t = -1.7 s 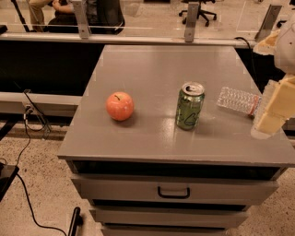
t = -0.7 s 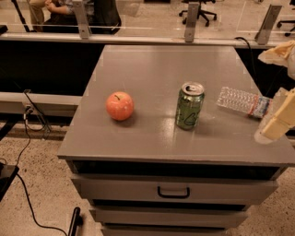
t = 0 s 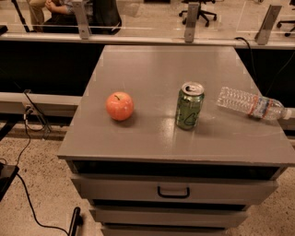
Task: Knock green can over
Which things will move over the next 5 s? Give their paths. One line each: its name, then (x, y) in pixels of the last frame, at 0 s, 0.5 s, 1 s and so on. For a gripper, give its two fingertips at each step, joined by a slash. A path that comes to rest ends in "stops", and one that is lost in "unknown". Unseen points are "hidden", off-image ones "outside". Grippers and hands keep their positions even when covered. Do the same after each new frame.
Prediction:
robot gripper: outside outside outside outside outside (293, 175)/(282, 101) (293, 168)/(275, 93) (263, 148)/(245, 73) (229, 133)/(220, 68) (207, 125)/(205, 66) (200, 122)/(203, 66)

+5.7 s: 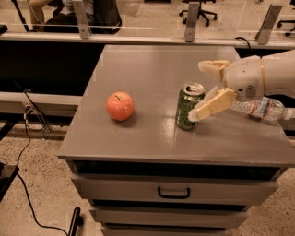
green can: (189, 106) (189, 106) (189, 106) (189, 106) (189, 106) (189, 104) (189, 100) (191, 96) (198, 96) (207, 98) (217, 101)
robot gripper: (191, 117)/(200, 65) (190, 118)/(199, 72) (190, 119)/(200, 76) (190, 126)/(197, 80) (187, 122)/(193, 83) (183, 114)/(190, 88) (182, 109)/(189, 86) (183, 106)/(190, 83) (190, 106)/(196, 83) (199, 108)/(203, 86) (208, 112)/(211, 89)

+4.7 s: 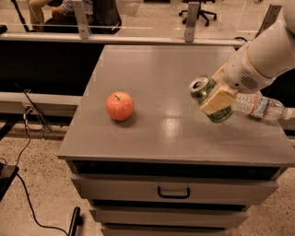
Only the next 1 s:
green can: (211, 99) (218, 104) (221, 112)
robot gripper: (203, 110)/(206, 87) (209, 114)/(212, 92) (213, 122)/(216, 100)

